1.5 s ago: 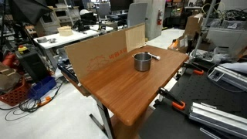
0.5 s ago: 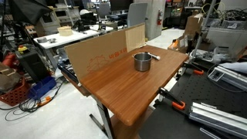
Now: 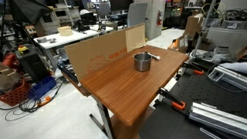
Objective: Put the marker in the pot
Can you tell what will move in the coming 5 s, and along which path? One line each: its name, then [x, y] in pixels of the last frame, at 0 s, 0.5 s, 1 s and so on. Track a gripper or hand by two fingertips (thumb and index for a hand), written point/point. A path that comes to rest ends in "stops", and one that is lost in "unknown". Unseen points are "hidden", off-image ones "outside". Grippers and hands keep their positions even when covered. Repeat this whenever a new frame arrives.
human hand: outside outside outside [242, 24]/[239, 26] [239, 35]/[236, 37] [232, 42]/[229, 45] [226, 49]/[223, 51] [219, 54]/[215, 57] outside outside outside
gripper: outside outside outside outside outside [179, 11]/[173, 16] [174, 26]/[168, 31] [168, 35]/[161, 40] [163, 44]/[156, 49] [158, 48]/[150, 53] [154, 54]/[147, 58]

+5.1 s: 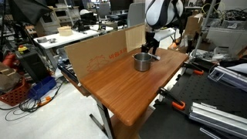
black and white marker: [153, 56] [153, 55] [153, 54] [149, 47] [144, 42] [141, 40] [138, 41] [137, 44] [140, 48] [141, 52] [141, 56]
human hand: outside outside [217, 56]/[214, 58] [220, 50]/[217, 53] [225, 46]/[222, 48] [226, 48]/[222, 51] [226, 51]/[223, 55] [227, 54]/[223, 58] [226, 57]/[222, 60] stops
gripper: [154, 54]/[147, 58] [152, 55]/[149, 56] [151, 54]/[149, 56] [147, 47]/[144, 48] [142, 41]/[140, 42] [139, 35]/[136, 37] [135, 38]/[132, 40] [133, 40]/[130, 42] [136, 44]/[133, 46] [138, 49]/[135, 51] [139, 52]/[136, 55]

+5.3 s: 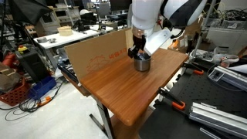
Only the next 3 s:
human hand: [225, 58]/[222, 62] [225, 57]/[222, 61] [228, 53]/[225, 57] [232, 49]/[228, 53] outside outside outside
gripper: [141, 50]/[135, 56] [143, 48]/[133, 57] [141, 46]/[130, 56] [135, 42]/[123, 50] [135, 40]/[122, 47] stops

